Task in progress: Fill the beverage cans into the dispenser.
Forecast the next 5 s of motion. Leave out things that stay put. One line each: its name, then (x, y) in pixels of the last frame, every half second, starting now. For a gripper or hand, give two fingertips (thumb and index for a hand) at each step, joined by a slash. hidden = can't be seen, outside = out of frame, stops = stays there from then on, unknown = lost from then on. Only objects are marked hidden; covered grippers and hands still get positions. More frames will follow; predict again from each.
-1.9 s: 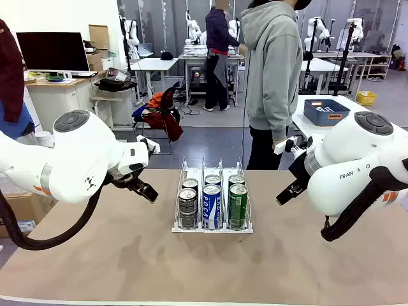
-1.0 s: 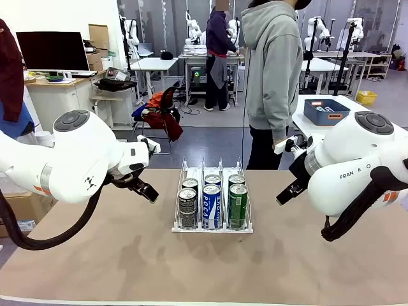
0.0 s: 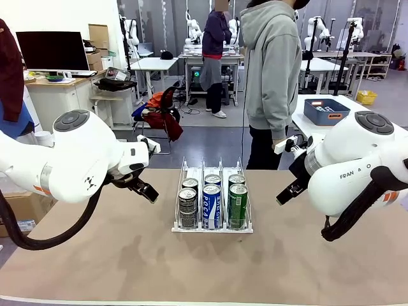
robot's left gripper: (154, 202)/(135, 189) (158, 205)/(142, 191) (152, 175)/(139, 165) (152, 175)/(139, 164) (152, 176)/(139, 165) (135, 160)/(131, 151) (132, 102)/(124, 98) (134, 92)/(123, 88) (134, 92)/(123, 87) (136, 90)/(124, 86) (137, 65)/(124, 65)
robot's right gripper: (299, 189)/(280, 202) (293, 189)/(275, 202) (302, 163)/(287, 172) (300, 164)/(286, 173) (300, 163)/(286, 173) (309, 148)/(300, 155) (330, 109)/(321, 112) (343, 80)/(330, 82) (344, 80)/(330, 82) (344, 79)/(330, 81) (346, 61)/(332, 60)

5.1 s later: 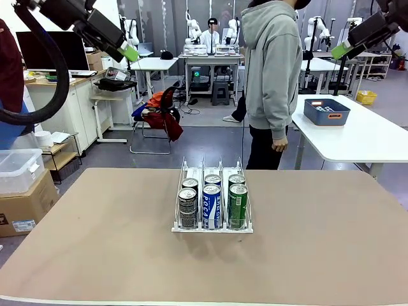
blue plastic bin: (326, 112) (326, 112) (326, 112) (326, 112) (326, 112) (326, 112) (326, 112) (321, 98) (302, 106) (266, 115) (234, 122)
blue Pocari Sweat can: (328, 111) (328, 111) (328, 111) (328, 111) (328, 111) (328, 111) hidden hidden hidden (259, 112) (230, 119)
hand on the left: (286, 149)/(282, 151) (286, 149)/(282, 151) (286, 149)/(282, 151) (286, 149)/(282, 151) (286, 149)/(282, 151) (300, 122)/(296, 128) (340, 115)/(335, 121) (329, 101)/(321, 107) (285, 103)/(280, 111) (236, 106)/(234, 119) (200, 114)/(196, 123)
hand on the right: outside outside outside outside outside outside outside (318, 87)/(323, 91) (310, 96)/(318, 100) (288, 105)/(294, 115) (262, 109)/(269, 130)
robot's left gripper: (136, 60)/(123, 60) (134, 52)/(121, 52) stops
robot's right gripper: (346, 57)/(333, 56) (350, 49)/(336, 48) (357, 39)/(342, 39) stops

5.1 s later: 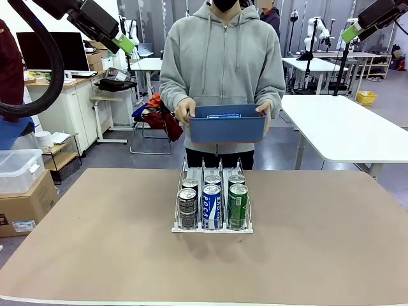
blue plastic bin: (227, 124) (224, 129) (224, 124) (225, 117) (225, 116) (224, 115) (225, 115) (224, 113) (218, 113) (219, 115) (221, 117)
blue Pocari Sweat can: (224, 120) (221, 124) (221, 122) hidden hidden (214, 95) (201, 75) (155, 63) (138, 74) (138, 79) (142, 83)
hand on the left: (193, 115)/(189, 124) (190, 121)/(186, 130) (191, 114)/(188, 120) (205, 103)/(199, 100) (214, 102)/(209, 107) (211, 94)/(209, 101) (204, 81)/(201, 88) (163, 75)/(153, 76) (153, 75)/(138, 88) (154, 77)/(137, 93) (157, 80)/(141, 96)
hand on the right: (257, 110)/(265, 133) (254, 117)/(262, 140) (254, 111)/(262, 135) (256, 102)/(264, 129) (255, 101)/(263, 128) (255, 102)/(261, 128) (256, 103)/(261, 128) (256, 100)/(260, 127) (251, 100)/(257, 125) (252, 102)/(258, 127) (254, 105)/(259, 130)

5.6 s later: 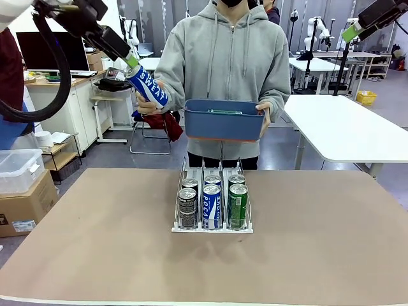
blue Pocari Sweat can: (147, 87) (145, 86) (144, 85) (142, 84) stops
hand on the left: (161, 84)/(145, 100) (160, 81)/(143, 98) (158, 79)/(141, 96) (156, 78)/(139, 95) (155, 76)/(139, 93) (154, 75)/(138, 93) (153, 75)/(137, 92) (153, 75)/(137, 92) (154, 71)/(131, 94) (161, 72)/(132, 103) (180, 102)/(183, 131)
robot's left gripper: (135, 67)/(119, 59) (141, 77)/(124, 69) (144, 79)/(128, 72) (144, 79)/(130, 72) (141, 78)/(136, 75) (142, 78)/(132, 72) stops

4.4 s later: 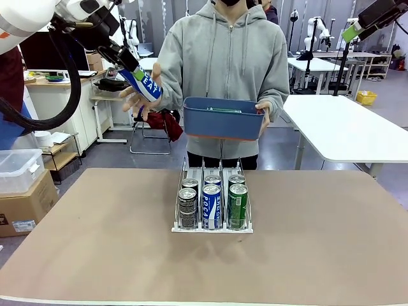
blue plastic bin: (223, 119) (221, 117) (224, 115) (227, 114) (228, 113) (228, 114) (228, 114) (229, 115) stops
blue Pocari Sweat can: (141, 82) (140, 82) (138, 88) (137, 94) (136, 115) (136, 136) (137, 142) (150, 157) (173, 180) (195, 203) (199, 212)
hand on the left: (157, 64)/(120, 96) (179, 102)/(182, 132) (183, 100)/(186, 129) (188, 98)/(189, 127) (189, 97)/(191, 126) (190, 98)/(191, 126) (190, 98)/(191, 126) (190, 99)/(191, 126) stops
hand on the right: (256, 106)/(260, 133) (253, 105)/(258, 131) (256, 103)/(260, 129) (259, 102)/(263, 127) (260, 101)/(264, 126) (260, 101)/(264, 127) (261, 102)/(265, 127) (262, 103)/(265, 128) stops
robot's left gripper: (142, 78)/(132, 73) (142, 78)/(132, 73) (142, 78)/(132, 73) (140, 88)/(130, 83) (138, 114)/(128, 106) (140, 140)/(130, 130) (140, 142)/(130, 132) (151, 151)/(141, 142) (180, 182)/(170, 168) (201, 204)/(193, 188) (198, 215)/(190, 199)

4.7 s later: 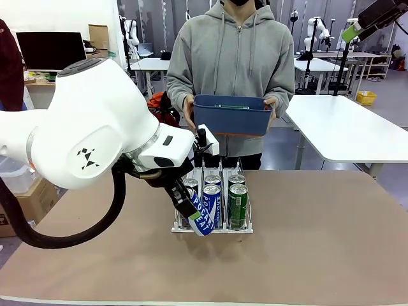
blue Pocari Sweat can: (196, 212) (201, 211) (206, 210) (207, 207) (207, 207) (208, 206) (209, 203) (209, 202) (208, 201) stops
blue Pocari Sweat can: (212, 207) (212, 207) (212, 207) (212, 207) (212, 207) (212, 207) (213, 194) (213, 192) (212, 189) (212, 187) (211, 186)
robot's left gripper: (197, 216)/(190, 200) (198, 218)/(190, 203) (206, 210)/(204, 203) (208, 211)/(202, 195) (208, 212)/(202, 196) (211, 211)/(205, 195) (212, 207)/(206, 191) (217, 206)/(210, 191) (214, 204)/(207, 189) (208, 200)/(201, 186) (210, 201)/(203, 187)

